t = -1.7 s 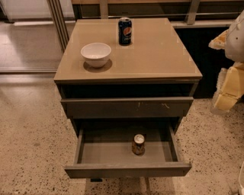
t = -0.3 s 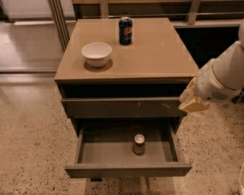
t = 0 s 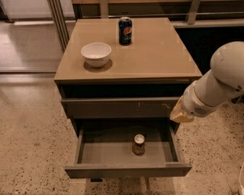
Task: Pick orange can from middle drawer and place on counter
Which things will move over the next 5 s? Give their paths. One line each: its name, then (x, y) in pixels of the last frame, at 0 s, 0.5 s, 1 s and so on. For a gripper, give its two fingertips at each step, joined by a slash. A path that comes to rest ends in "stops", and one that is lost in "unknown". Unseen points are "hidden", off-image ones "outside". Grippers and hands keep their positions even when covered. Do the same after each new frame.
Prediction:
yellow-fingered robot gripper: (170, 119)/(172, 113) (170, 120)/(171, 114) (170, 130)/(171, 125) (169, 142)/(169, 138) (165, 149)/(165, 146) (161, 150)/(161, 147) (157, 150)/(158, 147) (154, 152)/(154, 146) (150, 154)/(151, 144) (147, 156)/(148, 141) (144, 159)/(147, 136)

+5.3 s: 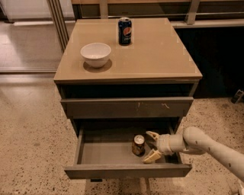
orange can: (138, 145) (138, 145) (138, 145) (137, 147) (136, 148) (134, 138) (131, 120) (131, 115) (130, 110) (136, 92) (143, 72)
yellow-fingered robot gripper: (143, 161)/(146, 132) (138, 159)/(140, 131) (133, 155)/(135, 133) (132, 152)/(133, 136) (130, 151)/(132, 137) (129, 140)/(130, 127) (125, 123)/(126, 107) (124, 117)/(126, 101) (123, 112)/(125, 96) (127, 94)/(131, 76) (133, 73)/(138, 53)

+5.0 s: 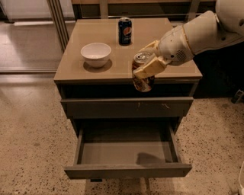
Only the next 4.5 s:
orange can: (143, 72) (145, 68) (151, 59) (158, 48) (162, 43) (162, 49) (159, 54) (158, 55) stops
yellow-fingered robot gripper: (133, 73)/(138, 53) (135, 70)/(139, 50) (141, 61)/(146, 41) (149, 49)/(154, 31) (154, 43)/(159, 27) (154, 47)/(161, 33) (152, 51)/(160, 38) (151, 52)/(159, 39) (150, 52)/(158, 39) (149, 56)/(159, 40)

